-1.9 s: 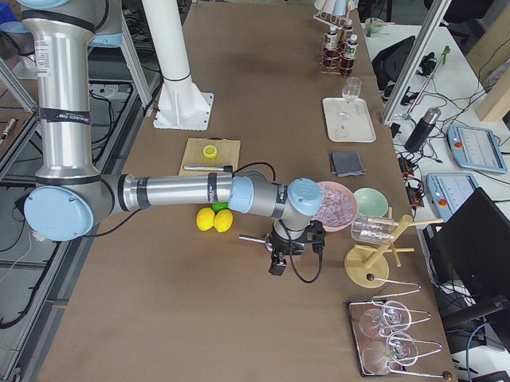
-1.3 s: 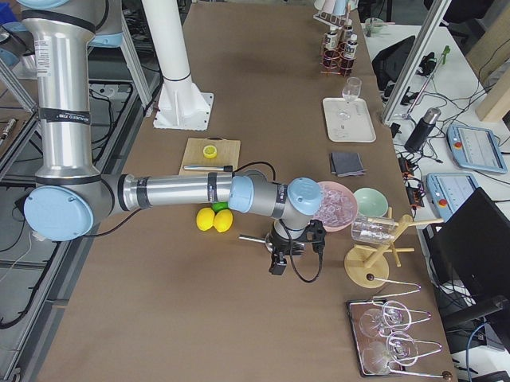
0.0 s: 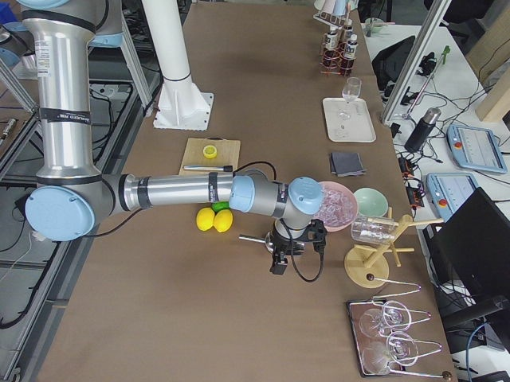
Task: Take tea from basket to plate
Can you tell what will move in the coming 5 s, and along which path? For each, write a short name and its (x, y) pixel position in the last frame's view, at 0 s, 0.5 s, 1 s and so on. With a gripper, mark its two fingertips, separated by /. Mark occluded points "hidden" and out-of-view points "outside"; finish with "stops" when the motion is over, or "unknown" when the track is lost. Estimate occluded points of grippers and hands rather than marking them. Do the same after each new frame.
robot's left gripper: outside/(284, 5) outside/(284, 5) outside/(284, 5) outside/(284, 6) outside/(284, 6) outside/(284, 6) outside/(284, 5) outside/(284, 5) outside/(290, 4) outside outside

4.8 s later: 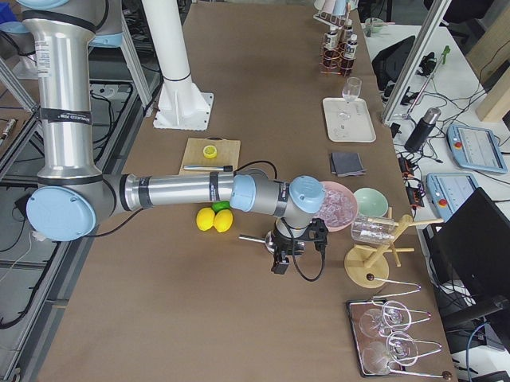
copper wire basket: (337, 54) (337, 54) (337, 54) (337, 54) (337, 54) (337, 54) (337, 53) (335, 46) (330, 38) (318, 37) (305, 39)
tea bottle with white cap: (348, 56) (348, 56) (348, 56) (348, 56) (348, 56) (348, 56) (348, 56) (346, 49) (340, 43) (329, 42) (315, 43)
tea bottle with white cap: (330, 49) (330, 49) (330, 49) (330, 49) (330, 49) (330, 49) (330, 48) (328, 40) (322, 34) (310, 34) (296, 35)
tea bottle with white cap: (345, 41) (345, 41) (345, 41) (345, 41) (345, 41) (345, 41) (345, 40) (344, 33) (339, 25) (326, 24) (311, 25)
robot's left gripper: outside outside outside (358, 0)/(341, 3) (360, 10)/(342, 12) (359, 11)/(342, 14) (351, 14)/(346, 15) (350, 7)/(345, 8) outside outside outside
robot's right gripper: (274, 243)/(275, 270) (274, 243)/(275, 270) (274, 243)/(275, 270) (274, 244)/(274, 270) (273, 244)/(274, 271) (274, 243)/(274, 270) (274, 243)/(275, 269) (275, 241)/(276, 268) (278, 239)/(280, 265) stops

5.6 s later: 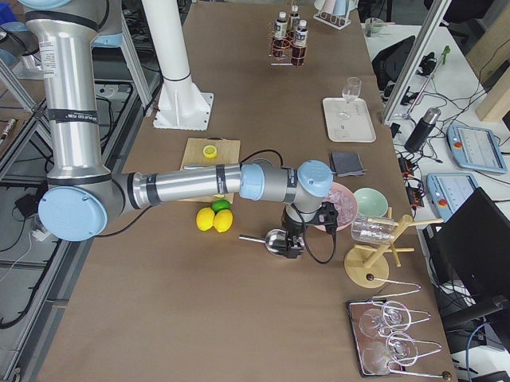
copper wire basket: (288, 41) (281, 55) (274, 68) (267, 81) (262, 91) (260, 102) stops
tea bottle with white cap: (299, 45) (292, 58) (285, 72) (278, 86) (273, 95) (270, 105) stops
tea bottle with white cap: (279, 37) (272, 50) (265, 63) (259, 76) (254, 86) (251, 98) stops
tea bottle with white cap: (292, 27) (288, 41) (283, 54) (278, 67) (273, 77) (270, 87) stops
robot's left gripper: outside (286, 14)/(281, 14) (278, 30)/(274, 30) (271, 42)/(266, 42) (268, 51)/(263, 51) (263, 57)/(258, 57) stops
robot's right gripper: (284, 230)/(286, 257) (293, 200)/(293, 223) (309, 164)/(305, 185) (306, 141)/(300, 160) (301, 112)/(293, 129) (284, 95)/(276, 110) (277, 88)/(269, 101) (274, 84)/(265, 96) (271, 83)/(264, 95) stops

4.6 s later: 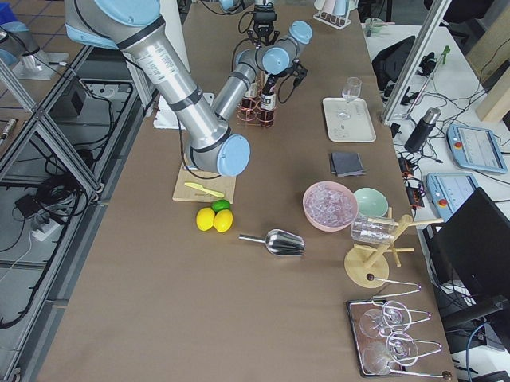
copper wire basket: (257, 104) (258, 104) (259, 104) (260, 103) (260, 103) (262, 99) (264, 92) (266, 84) (278, 73) (292, 60) (307, 50)
tea bottle with white cap: (267, 107) (268, 106) (269, 104) (273, 99) (285, 84) (300, 82) (321, 95) (342, 108) (347, 111) stops
tea bottle with white cap: (249, 101) (250, 101) (250, 100) (251, 100) (252, 99) (253, 95) (255, 88) (258, 80) (269, 68) (284, 54) (299, 43)
tea bottle with white cap: (267, 88) (268, 88) (269, 87) (269, 86) (270, 85) (271, 82) (274, 77) (277, 73) (288, 61) (301, 46) (316, 36)
robot's left gripper: (265, 59)/(260, 59) (266, 59)/(261, 59) (265, 58)/(260, 58) (266, 58)/(261, 57) (267, 57)/(262, 57) (268, 57)/(263, 57) (268, 55)/(263, 55) (269, 45)/(264, 45) (277, 31)/(272, 32) (293, 18)/(288, 18) (317, 2)/(312, 4)
robot's right gripper: (271, 84)/(264, 94) (269, 86)/(265, 93) (269, 86)/(266, 91) (274, 80)/(271, 85) (287, 61)/(283, 67) (298, 55)/(294, 61) (330, 69)/(327, 75) (346, 87)/(345, 93) (349, 95)/(349, 100) (349, 88)/(350, 100) (347, 76)/(349, 90)

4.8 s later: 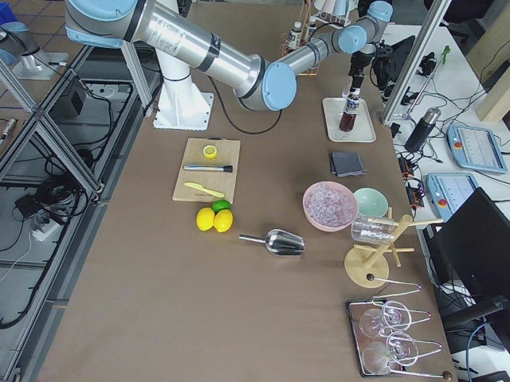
copper wire basket: (301, 52) (318, 46) (333, 41) (337, 42) (340, 43) (343, 44) (340, 45) (338, 46) (334, 47) stops
tea bottle with white cap: (293, 45) (310, 40) (326, 37) (330, 38) (334, 38) (337, 39) (334, 40) (332, 40) (329, 42) stops
tea bottle with white cap: (310, 37) (326, 33) (341, 29) (345, 29) (349, 30) (352, 30) (349, 32) (346, 33) (344, 34) stops
robot's left gripper: (309, 7)/(304, 8) outside outside outside outside/(354, 0) (356, 1)/(351, 3) (352, 4)/(347, 5) (348, 5)/(344, 7) (348, 6)/(343, 7) (352, 3)/(340, 7) (354, 1)/(337, 7)
robot's right gripper: (350, 78)/(351, 92) (339, 79)/(341, 95) (321, 111)/(326, 128) (292, 171)/(296, 192) (277, 218)/(278, 244) (280, 229)/(282, 256) (279, 232)/(280, 260) (279, 232)/(280, 260) (280, 232)/(280, 260) (274, 238)/(274, 265) (269, 247)/(267, 275)

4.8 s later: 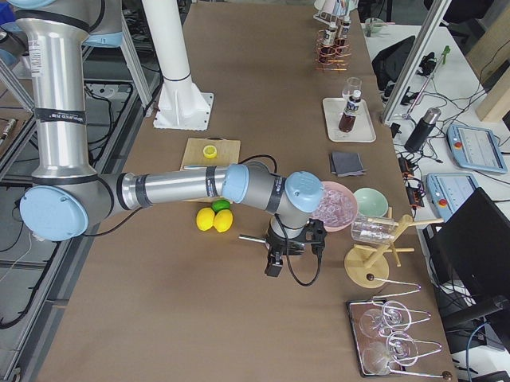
robot's left gripper: (354, 0)/(337, 7) (351, 1)/(335, 9) outside/(331, 3) outside/(325, 0) outside/(322, 3) (314, 1)/(315, 5) outside outside outside outside outside
robot's right gripper: (270, 243)/(269, 271) (267, 254)/(264, 283) (266, 266)/(263, 296) (270, 264)/(265, 294) (274, 263)/(264, 291) (275, 264)/(263, 291) (277, 265)/(264, 292) (277, 264)/(265, 292) (278, 262)/(267, 290) (275, 263)/(266, 292) (273, 264)/(264, 293)

